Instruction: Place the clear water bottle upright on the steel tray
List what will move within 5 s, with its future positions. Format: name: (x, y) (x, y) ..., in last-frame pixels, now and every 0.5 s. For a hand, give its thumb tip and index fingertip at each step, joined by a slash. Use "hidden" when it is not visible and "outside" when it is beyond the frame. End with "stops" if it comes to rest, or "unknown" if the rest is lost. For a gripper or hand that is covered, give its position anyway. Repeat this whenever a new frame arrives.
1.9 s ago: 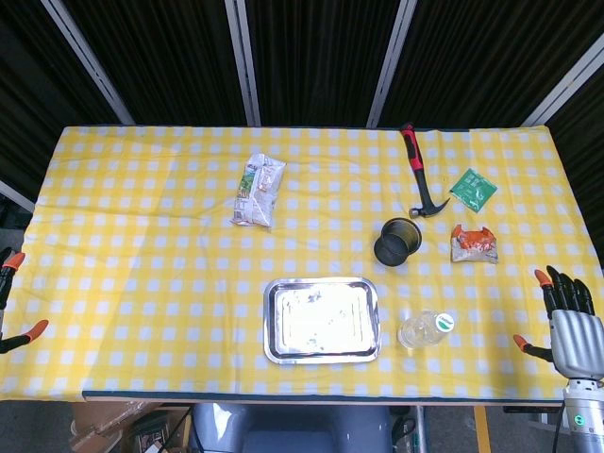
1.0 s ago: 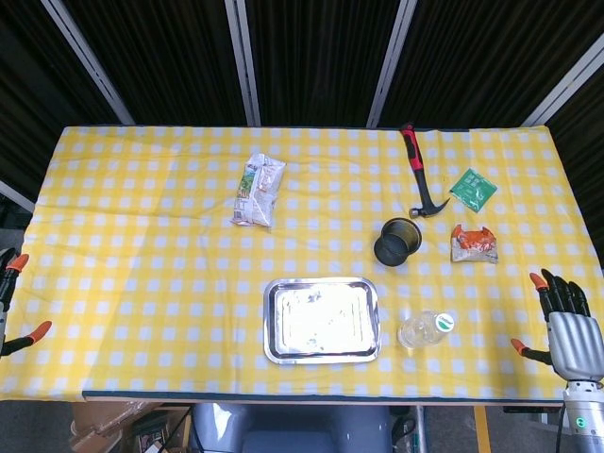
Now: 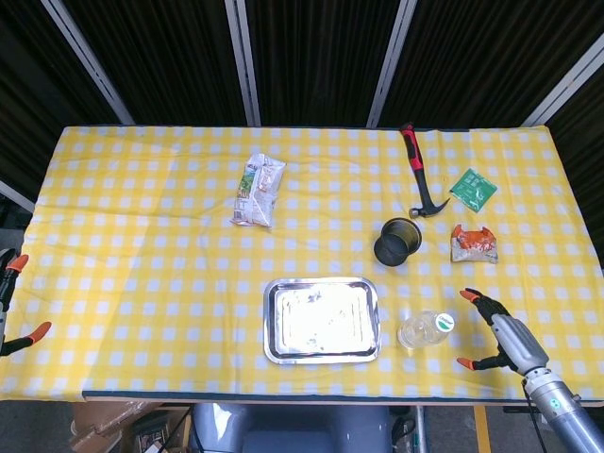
clear water bottle: (425, 329) (425, 329) (425, 329) (424, 328) (424, 325) (412, 319) (376, 316) (369, 311) (378, 297) (384, 293) (377, 310)
right robot hand: (458, 360)/(461, 292) (436, 358)/(440, 290) (413, 354)/(418, 288) (408, 343)/(410, 306) (403, 333)/(404, 315) (388, 328)/(388, 308) (353, 327)/(353, 305) (346, 323)/(346, 303) (352, 310)/(351, 288) (357, 308)/(356, 287) (352, 324)/(352, 305)

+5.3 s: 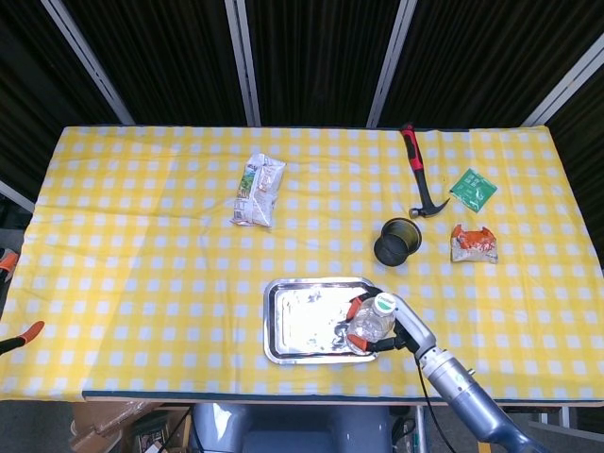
clear water bottle: (371, 323) (396, 302) (378, 312) (348, 326) (413, 310) (440, 309) (379, 311) (403, 303) (460, 304) (406, 309) (343, 316)
right robot hand: (347, 336)/(347, 318) (364, 317)/(363, 293) (351, 329)/(350, 309) (325, 342)/(325, 323) (388, 321)/(391, 304) (413, 318)/(416, 302) (354, 323)/(356, 306) (377, 312)/(379, 299) (432, 310)/(434, 297) (379, 318)/(381, 303) (320, 327)/(322, 311)

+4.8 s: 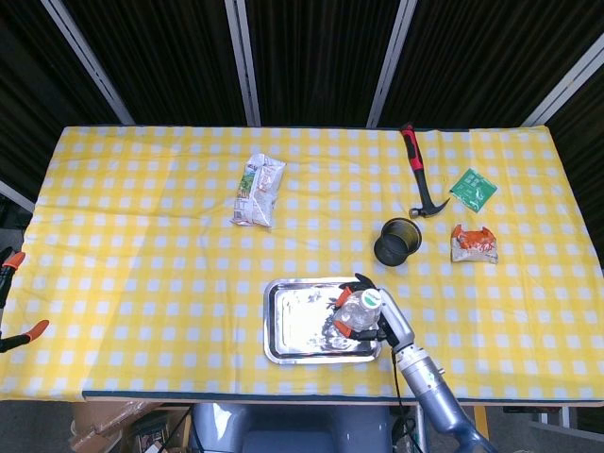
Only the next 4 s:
clear water bottle: (359, 311) (332, 317) (332, 313) (342, 312) (336, 324) (341, 320) stops
right robot hand: (334, 322)/(336, 306) (311, 328)/(312, 313) (310, 323)/(312, 309) (320, 319)/(322, 306) (315, 343)/(317, 289) (332, 344)/(339, 280) (433, 334)/(444, 267) (493, 331)/(505, 264) (515, 337)/(525, 275)

